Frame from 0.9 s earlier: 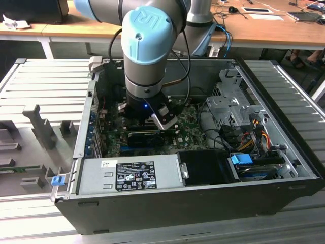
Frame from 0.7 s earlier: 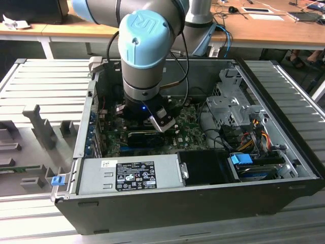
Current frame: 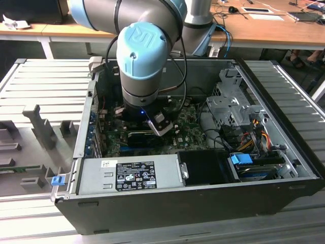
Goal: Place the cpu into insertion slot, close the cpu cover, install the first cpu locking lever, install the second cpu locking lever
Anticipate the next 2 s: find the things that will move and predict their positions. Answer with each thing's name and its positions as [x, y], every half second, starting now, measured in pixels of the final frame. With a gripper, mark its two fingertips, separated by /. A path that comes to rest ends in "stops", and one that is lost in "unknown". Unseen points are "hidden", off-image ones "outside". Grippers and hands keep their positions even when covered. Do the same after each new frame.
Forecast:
gripper: [140, 124]/[139, 124] [139, 124]/[139, 124] [139, 122]/[139, 122] [139, 119]/[139, 119] [139, 116]/[139, 116]

